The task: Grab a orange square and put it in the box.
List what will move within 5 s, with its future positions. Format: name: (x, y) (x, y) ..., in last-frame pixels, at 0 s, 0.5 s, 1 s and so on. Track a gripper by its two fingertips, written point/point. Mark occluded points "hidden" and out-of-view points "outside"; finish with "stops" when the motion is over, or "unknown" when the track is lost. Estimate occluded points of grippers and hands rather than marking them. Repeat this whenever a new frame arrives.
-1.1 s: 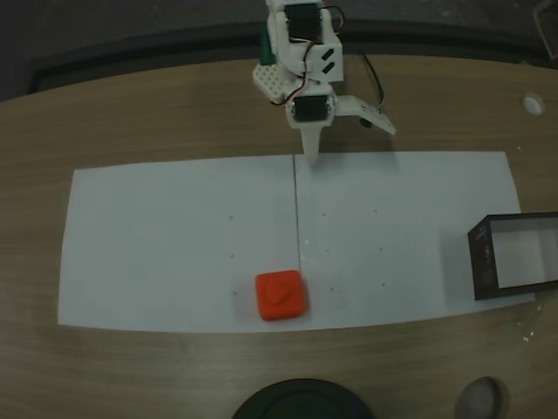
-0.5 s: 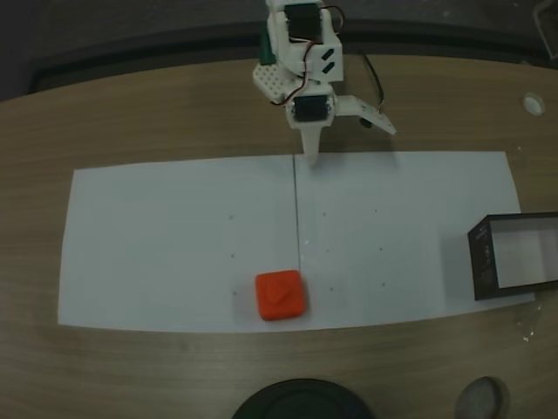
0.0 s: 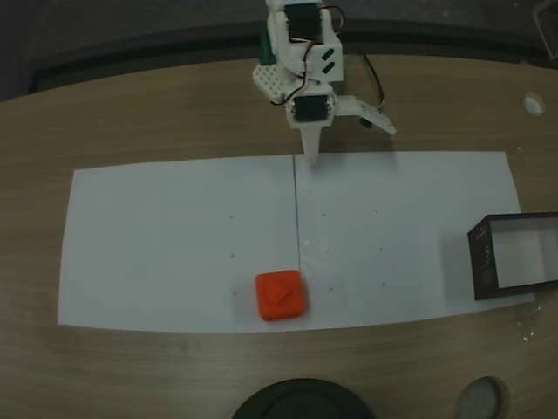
orange square block: (280, 295) (280, 295) (280, 295) (280, 296) (325, 302) (397, 285) (468, 254) (539, 223) (532, 232) (506, 252) (504, 253)
gripper: (312, 167)/(312, 167) (309, 169)/(312, 166) (313, 232)/(318, 268) (290, 284)/(291, 335) (289, 289)/(290, 314) outside outside (556, 210)/outside (545, 224)/outside (540, 226)/outside (487, 140)/(487, 140)

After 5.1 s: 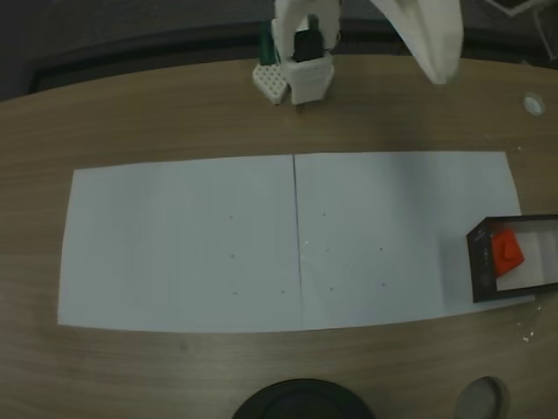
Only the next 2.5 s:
gripper: (451, 82)/(451, 82) outside (314, 7)/(314, 7) (321, 94)/(321, 94) (297, 177)/(297, 177) (296, 184)/(296, 184)

